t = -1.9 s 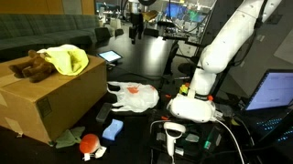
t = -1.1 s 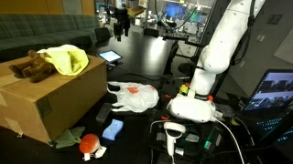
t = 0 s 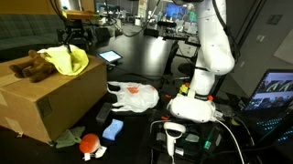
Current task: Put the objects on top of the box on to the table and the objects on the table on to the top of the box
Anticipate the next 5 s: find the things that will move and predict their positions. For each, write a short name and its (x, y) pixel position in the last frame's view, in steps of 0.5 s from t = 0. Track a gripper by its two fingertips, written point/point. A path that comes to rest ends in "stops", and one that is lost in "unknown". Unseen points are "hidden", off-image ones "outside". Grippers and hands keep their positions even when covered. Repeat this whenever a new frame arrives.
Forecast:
yellow cloth: (69, 61) (68, 61) (67, 61) (70, 59) (74, 55) (84, 50) (101, 52) (115, 59) (123, 63) (126, 67) (127, 78)
white cloth: (55, 50) (54, 51) (52, 51) (53, 50) (54, 49) (56, 51) (83, 50) hidden hidden hidden hidden
gripper: (88, 50)/(71, 52) (81, 54)/(65, 58) (80, 56)/(68, 61) (81, 57)/(73, 60) (80, 53)/(78, 53) (88, 47)/(87, 47) (107, 51)/(106, 51) (121, 56)/(120, 56) (126, 58)/(125, 58) (129, 61)/(127, 61) (129, 58)/(121, 57)

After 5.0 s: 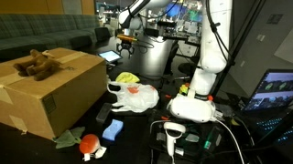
brown teddy bear: (38, 66) (38, 66) (38, 66) (38, 66) (38, 66) (38, 66) (38, 66) (38, 66) (40, 64) (43, 63) (44, 62)
gripper: (129, 58)/(121, 57) (122, 46)/(110, 47) (104, 29)/(91, 32) (84, 24)/(72, 30) (66, 28)/(56, 36) (59, 37)/(49, 46) (50, 43)/(39, 51) (49, 55)/(36, 63) (52, 58)/(41, 65) (51, 52)/(47, 54) (55, 54)/(55, 55)

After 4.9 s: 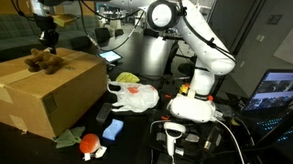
brown teddy bear: (44, 61) (43, 63) (42, 64) (41, 65) (42, 64) (45, 61) (54, 56) (70, 52) (82, 50) (96, 48) (116, 54)
cardboard box: (50, 90) (50, 90) (50, 90) (50, 90) (50, 90) (50, 90) (50, 90) (53, 87) (57, 83) stops
gripper: (54, 53)/(54, 53) (54, 55)/(52, 56) (53, 51)/(46, 56) (54, 56)/(45, 62) (55, 60)/(46, 65) (53, 62)/(50, 64) (58, 55)/(56, 56) (76, 53)/(74, 54) (87, 51)/(85, 51) (99, 48)/(98, 48) (122, 53)/(121, 53)

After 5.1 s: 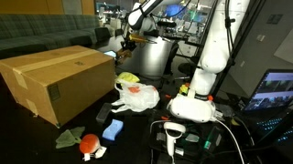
brown teddy bear: (122, 56) (122, 61) (122, 67) (123, 72) (123, 74) (124, 77) (125, 79) stops
white plastic bag: (137, 97) (137, 97) (137, 97) (137, 97) (137, 97) (137, 97) (137, 97) (136, 98) (135, 98) (132, 94) (128, 83)
gripper: (127, 55)/(126, 54) (139, 57)/(137, 57) (129, 67)/(128, 67) (126, 69)/(121, 69) (130, 68)/(120, 69) (136, 75)/(126, 78) (143, 86)/(135, 91) (141, 92)/(135, 99) (139, 98)/(134, 104) (135, 95)/(133, 98) (127, 81)/(127, 81)

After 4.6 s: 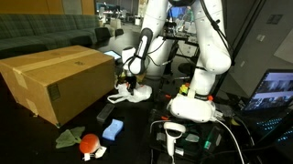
white plastic bag: (132, 93) (128, 80) (123, 67) (119, 53) (114, 40) (91, 32) (74, 39) (65, 46) (64, 50) stops
gripper: (134, 93)/(132, 95) (125, 77)/(125, 78) (118, 62)/(118, 62) (115, 45)/(115, 45) (111, 32)/(111, 32) (93, 23)/(93, 23) (76, 34)/(76, 34) (69, 41)/(69, 42) (71, 36)/(66, 40) (79, 31)/(76, 39) (101, 49)/(100, 57)

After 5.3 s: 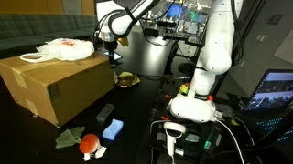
blue sponge: (113, 129) (113, 129) (113, 129) (113, 129) (113, 129) (113, 129) (113, 129) (114, 128) (114, 125) (113, 120) (113, 115)
gripper: (113, 61)/(113, 68) (117, 77)/(114, 82) (110, 91)/(103, 94) (115, 101)/(106, 106) (121, 112)/(113, 119) (123, 121)/(111, 130) (118, 129)/(102, 136) (122, 134)/(105, 138) (121, 128)/(105, 130) (118, 122)/(103, 123) (113, 122)/(106, 122)

